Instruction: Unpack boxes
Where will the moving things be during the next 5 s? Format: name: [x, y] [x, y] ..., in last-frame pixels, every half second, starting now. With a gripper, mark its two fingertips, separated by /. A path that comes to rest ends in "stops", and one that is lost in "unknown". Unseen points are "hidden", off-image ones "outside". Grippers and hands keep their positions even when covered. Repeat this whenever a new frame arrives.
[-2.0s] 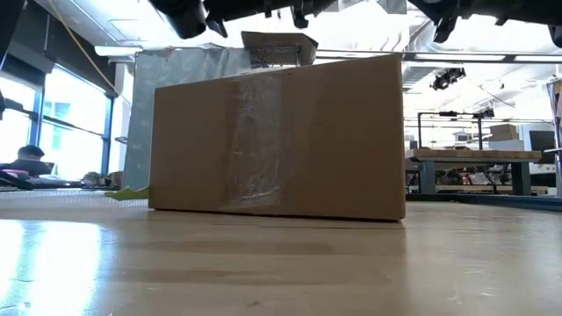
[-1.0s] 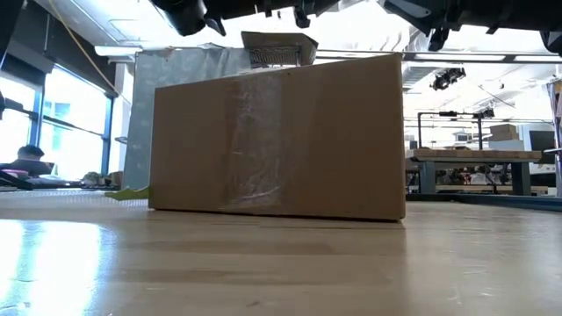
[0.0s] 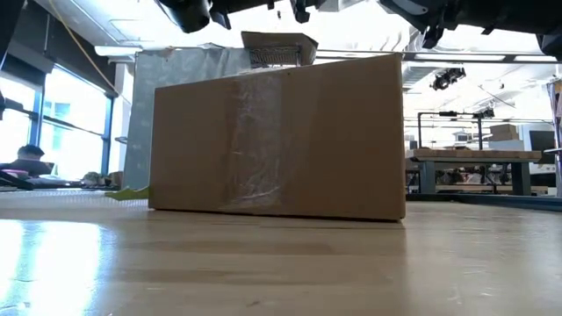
robot's right gripper: outside outside outside outside/[360, 8] [376, 5]/[379, 17] [362, 25]/[362, 31] [347, 52]/[353, 50] [362, 58]/[364, 58] [371, 11]/[371, 14] outside/[362, 0] [355, 13]/[354, 17]

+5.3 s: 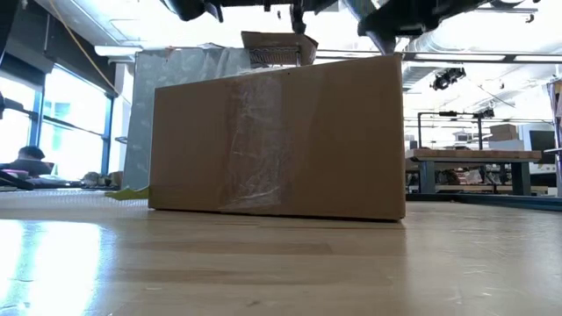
taped brown cardboard box: [279, 141] [279, 141] [279, 141] [279, 141] [279, 141] [279, 141] [279, 142] [278, 143] [278, 143] [278, 145] [293, 146]
gray utility knife: [368, 18] [347, 29] [367, 34] [396, 38] [447, 47] [466, 86] [462, 90] [460, 92] [454, 94] [449, 94] [459, 94]
robot's left gripper: outside outside [335, 2]/outside outside [307, 12]/[315, 3] [304, 35]/[301, 21] [312, 68]/[309, 57] [315, 68]/[312, 57] [315, 68]/[313, 57] [314, 77]/[314, 70] [315, 78]/[317, 73]
robot's right gripper: [357, 27]/[357, 30] [359, 45]/[364, 37] [332, 43]/[342, 35] [338, 43]/[343, 41] [447, 52]/[446, 58] [467, 93]/[465, 97] [455, 101]/[453, 105] [459, 100]/[457, 103] [445, 102]/[444, 104] [451, 99]/[446, 104] [464, 98]/[457, 103]

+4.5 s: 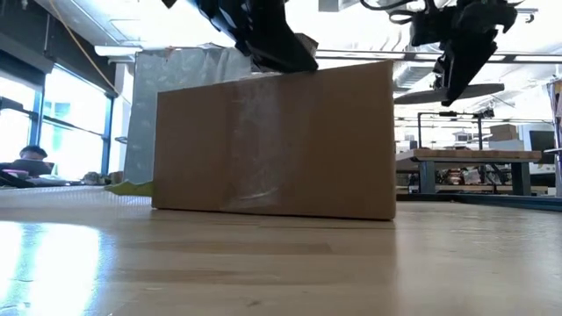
taped brown cardboard box: [278, 145] [293, 146] [328, 146] [331, 146] [334, 146] [335, 146] [336, 146] [333, 146] [322, 146] [334, 144] [347, 144]
gray utility knife: [449, 94] [459, 94] [471, 92] [486, 87] [499, 83] [500, 83] [503, 83] [500, 86] [499, 90] [505, 80] [517, 69]
robot's left gripper: [314, 77]/[314, 70] [315, 78]/[317, 73] [326, 49]/[327, 40] [334, 77]/[337, 74] [349, 77]/[354, 71] [361, 70]/[367, 64] [368, 69]/[376, 62] [371, 68]/[380, 59] [384, 78]/[394, 70] [376, 82]/[388, 75] [368, 88]/[380, 82]
robot's right gripper: [451, 99]/[446, 104] [464, 98]/[457, 103] [474, 100]/[466, 105] [495, 102]/[488, 106] [516, 88]/[513, 94] [511, 89]/[509, 95] [517, 89]/[515, 95] [508, 93]/[506, 98] [506, 97]/[500, 103] [534, 82]/[522, 92] [534, 71]/[524, 84]

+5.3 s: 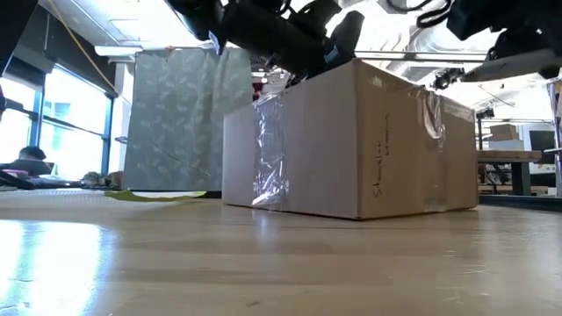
taped brown cardboard box: [350, 146] [350, 146] [343, 146] [334, 146] [341, 145] [355, 142] [369, 139] [357, 134] [413, 125] [403, 126] [344, 136]
gray utility knife: [527, 63] [476, 61] [439, 79] hidden hidden hidden [492, 42] [457, 70] hidden [445, 23] [429, 31]
robot's left gripper: [361, 88]/[372, 83] [301, 51]/[309, 49] [254, 100]/[255, 99] [240, 145]/[240, 145] [248, 133]/[248, 133] [290, 31]/[290, 31] [286, 106]/[286, 106] [249, 102]/[249, 102] [298, 28]/[298, 28] [308, 90]/[308, 90] [238, 126]/[238, 126]
robot's right gripper: outside/[559, 73] [480, 48]/[473, 59] [427, 99]/[429, 103] [417, 105]/[421, 107] [398, 98]/[405, 98] [397, 20]/[394, 28] [496, 24]/[483, 39] [433, 77]/[435, 76] [419, 59]/[420, 61] [455, 42]/[447, 53] [408, 48]/[410, 51]

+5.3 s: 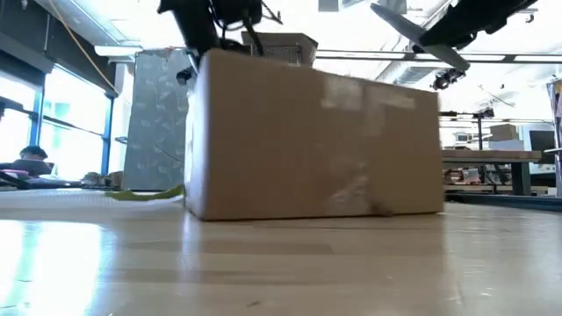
taped brown cardboard box: [308, 141] [334, 127] stops
gray utility knife: [420, 36] [423, 7] hidden hidden hidden hidden hidden hidden hidden hidden hidden
robot's left gripper: [229, 117]/[229, 117] [320, 0]/outside outside outside outside outside outside outside outside [331, 60]/[338, 46] [290, 110]/[293, 108]
robot's right gripper: [419, 43]/[414, 48] outside outside outside outside outside outside outside outside outside/[405, 0] [396, 15]/[398, 23]

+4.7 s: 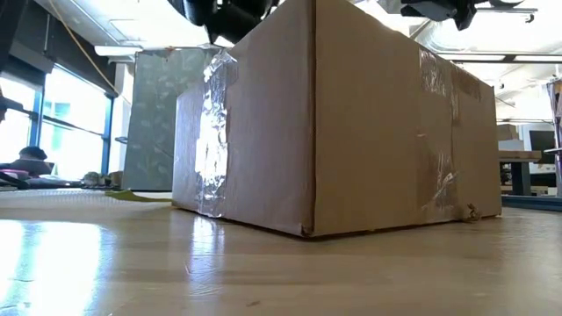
taped brown cardboard box: [334, 127] [330, 128] [326, 129] [320, 131] [310, 139] stops
gray utility knife: hidden hidden hidden hidden [470, 40] [507, 50] [508, 52] [524, 47] [503, 61] [506, 62] [504, 66]
robot's left gripper: [326, 80]/[331, 73] [260, 118]/[260, 118] [309, 60]/[309, 60] [292, 110]/[292, 110] [274, 75]/[274, 75] [293, 32]/[293, 32] [296, 53]/[296, 52] [312, 41]/[316, 33] [309, 24]/[311, 11] [295, 25]/[297, 11] [300, 25]/[303, 14]
robot's right gripper: [400, 1]/[400, 9] [406, 12]/[407, 20] [411, 13]/[411, 21] [404, 4]/[403, 15] [472, 54]/[473, 61] [522, 64]/[520, 67] [519, 67]/[518, 68] outside/[559, 57] [507, 81]/[505, 79] [528, 91]/[526, 89] [518, 88]/[516, 86]

